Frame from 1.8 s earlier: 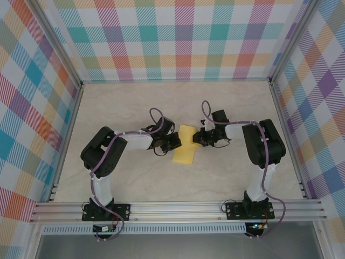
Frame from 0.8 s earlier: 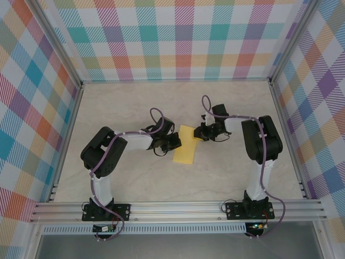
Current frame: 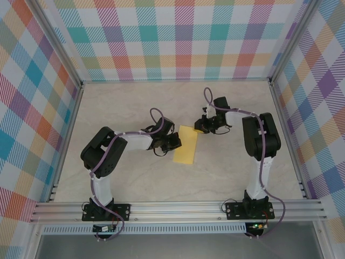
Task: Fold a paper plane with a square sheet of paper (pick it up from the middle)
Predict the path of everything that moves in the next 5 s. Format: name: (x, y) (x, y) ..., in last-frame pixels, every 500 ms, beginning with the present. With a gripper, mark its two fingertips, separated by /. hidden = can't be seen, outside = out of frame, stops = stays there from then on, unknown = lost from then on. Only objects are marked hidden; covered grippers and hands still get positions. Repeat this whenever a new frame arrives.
robot's right gripper: (193, 129)/(194, 130) (194, 131)/(195, 132) (194, 129)/(195, 129) (195, 130)/(196, 131) (196, 122)/(197, 123) (192, 140)/(193, 141) (189, 158)/(190, 159) (189, 159)/(191, 160) (188, 164)/(190, 164) (190, 134)/(192, 135) (191, 141)/(193, 142)

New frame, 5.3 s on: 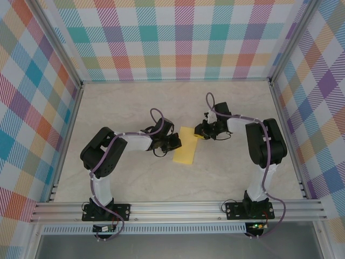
robot's left gripper: (180, 146)/(180, 146) (180, 146)/(180, 146) (181, 147)/(181, 147) (175, 143)/(181, 140) (172, 149)/(179, 144) (177, 147)/(181, 144) stops
robot's right gripper: (194, 134)/(195, 135) (194, 129)/(196, 130) (195, 129)/(197, 131) (198, 138)/(204, 141) (194, 143)/(200, 147) (194, 143)/(199, 147) (188, 148)/(195, 150) (174, 164)/(183, 159) (173, 165)/(183, 160) (174, 163)/(182, 159) (177, 160)/(179, 159)

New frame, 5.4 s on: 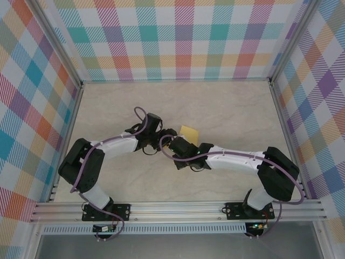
robot's left gripper: (168, 144)/(177, 138) (169, 151)/(171, 149) (175, 155)/(177, 154) (174, 152)/(181, 147) (176, 151)/(182, 145) (176, 151)/(182, 146) (176, 151)/(182, 146) (176, 151)/(182, 146) (175, 152)/(181, 147) (171, 152)/(176, 148) (174, 155)/(177, 153)
robot's right gripper: (179, 157)/(180, 157) (185, 156)/(186, 155) (187, 152)/(188, 152) (184, 154)/(188, 153) (179, 163)/(189, 158) (178, 157)/(188, 152) (178, 160)/(188, 154) (183, 155)/(187, 153) (185, 155)/(185, 155) (187, 151)/(187, 151) (190, 151)/(190, 151)

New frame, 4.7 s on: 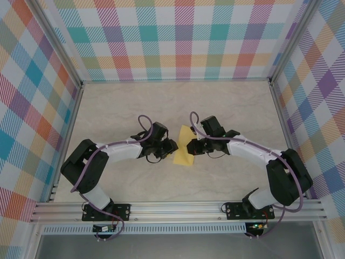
robot's left gripper: (172, 152)/(176, 149) (176, 155)/(178, 154) (176, 158)/(177, 157) (176, 158)/(177, 157) (176, 158)/(177, 157) (176, 158)/(177, 157) (176, 158)/(177, 157) (176, 158)/(177, 157) (176, 158)/(177, 157) (176, 158)/(177, 157) (175, 155)/(176, 155)
robot's right gripper: (187, 150)/(188, 150) (191, 152)/(191, 152) (194, 152)/(195, 152) stops

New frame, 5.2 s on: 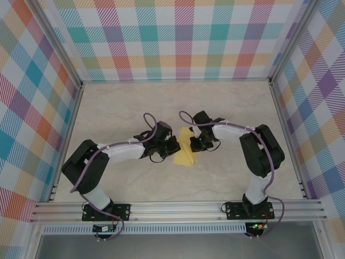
robot's left gripper: (179, 149)/(179, 149) (185, 147)/(185, 147) (185, 149)/(185, 149) (186, 147)/(186, 147) (186, 145)/(186, 145) (186, 148)/(186, 148) stops
robot's right gripper: (194, 150)/(195, 150) (194, 150)/(195, 150) (194, 150)/(195, 150) (194, 150)/(195, 150) (194, 150)/(195, 150) (194, 150)/(195, 150) (194, 150)/(195, 150) (191, 145)/(198, 145) (187, 152)/(188, 152) (185, 158)/(186, 158) (187, 159)/(188, 159)

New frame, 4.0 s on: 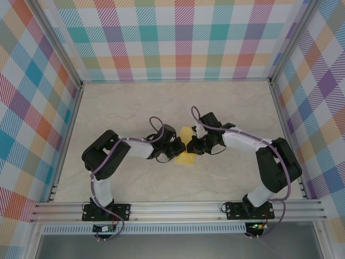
robot's right gripper: (187, 152)/(188, 152) (185, 158)/(186, 158) (187, 159)/(188, 159) (189, 162)/(191, 162) (189, 162)/(191, 162) (187, 161)/(189, 162) (188, 162)/(189, 163) (191, 166)/(192, 166) (192, 163)/(193, 163) (188, 162)/(188, 162) (188, 162)/(188, 162)

